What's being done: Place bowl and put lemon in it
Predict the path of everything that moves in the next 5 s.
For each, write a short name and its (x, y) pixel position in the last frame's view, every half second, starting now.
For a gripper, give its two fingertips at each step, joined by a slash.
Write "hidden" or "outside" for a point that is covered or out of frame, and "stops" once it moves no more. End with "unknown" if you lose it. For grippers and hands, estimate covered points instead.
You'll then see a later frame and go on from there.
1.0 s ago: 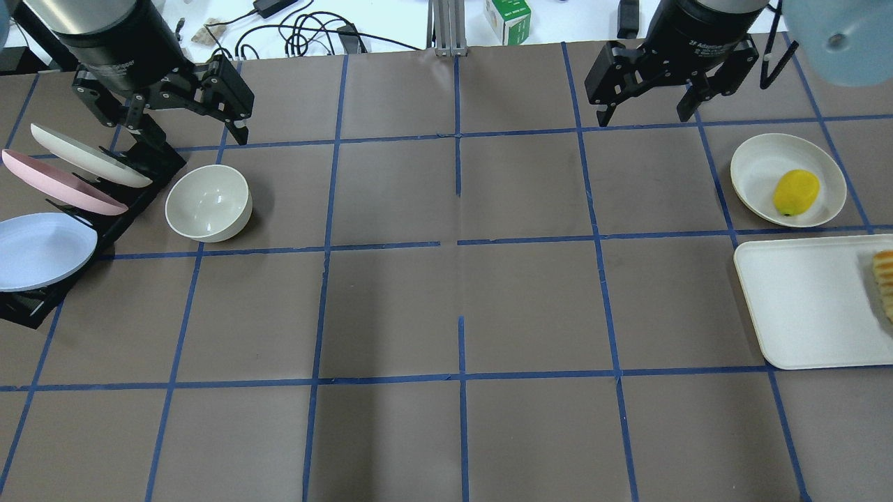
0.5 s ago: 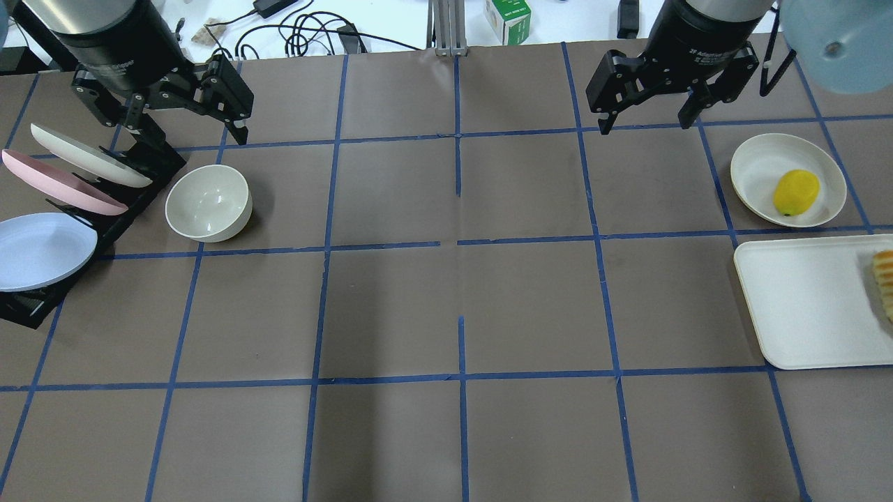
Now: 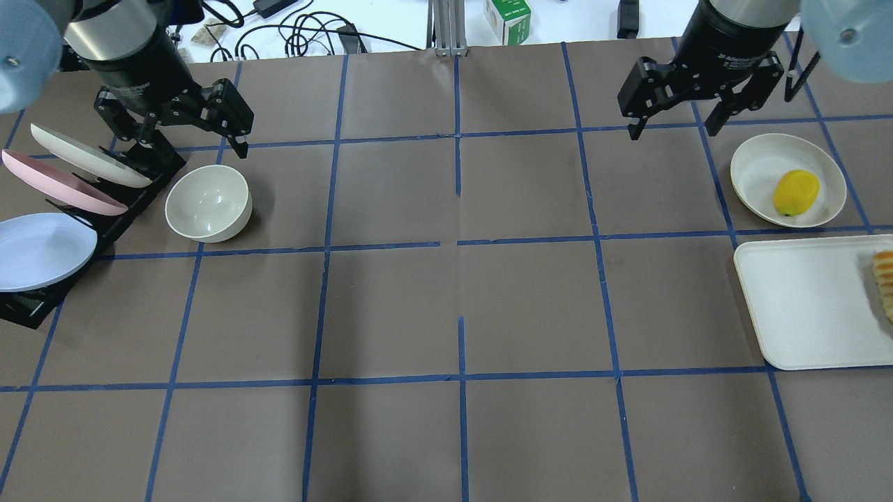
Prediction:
white bowl: (209, 204) (209, 204) (209, 204) (209, 204) (209, 204) (209, 204) (211, 205) (225, 193) (331, 183) (398, 195) (444, 212)
yellow lemon: (795, 192) (795, 192) (795, 192) (801, 195) (812, 201) (807, 201) (808, 197) (818, 167) (781, 128) (711, 131) (636, 143)
robot's left gripper: (175, 158)/(242, 154) (155, 171)/(210, 168) (149, 176)/(198, 177) (155, 192)/(201, 192) (161, 203)/(205, 202) (170, 211)/(207, 210) (186, 212)/(188, 212) (192, 200)/(192, 200) (296, 189)/(296, 189) (381, 207)/(381, 207) (409, 221)/(409, 221)
robot's right gripper: (636, 134)/(706, 131) (740, 145)/(803, 147) (788, 173)/(845, 185) (789, 188)/(842, 200) (781, 191)/(832, 204) (780, 195)/(825, 207) (785, 195)/(820, 204) (795, 160)/(831, 168) (756, 121)/(795, 124) (688, 124)/(727, 123) (612, 144)/(650, 143)

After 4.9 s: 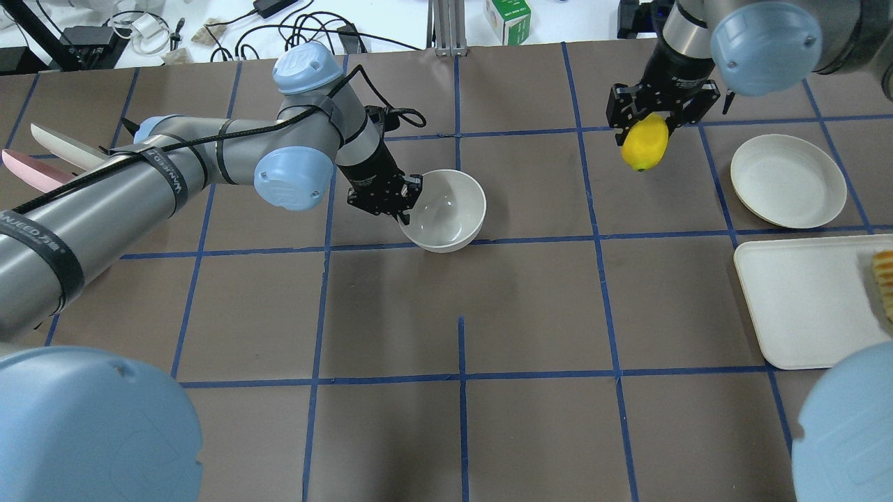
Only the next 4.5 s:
yellow lemon: (645, 142) (580, 151) (525, 167) (464, 193) (459, 206) (454, 219) stops
robot's left gripper: (406, 219)/(406, 219) (411, 222)/(421, 220) (338, 186)/(386, 180) (230, 164)/(291, 166) (198, 159)/(264, 162) (198, 153)/(266, 153) (191, 149)/(260, 149) (181, 148)/(251, 149) (178, 149)/(249, 150) (168, 152)/(240, 153)
robot's right gripper: (620, 142)/(659, 140) (558, 149)/(596, 151) (507, 164)/(544, 168) (451, 186)/(486, 192) (435, 212)/(469, 218) (437, 226)/(474, 232) (434, 198)/(486, 208) (524, 135)/(591, 145) (600, 140)/(682, 141) (605, 160)/(687, 157)

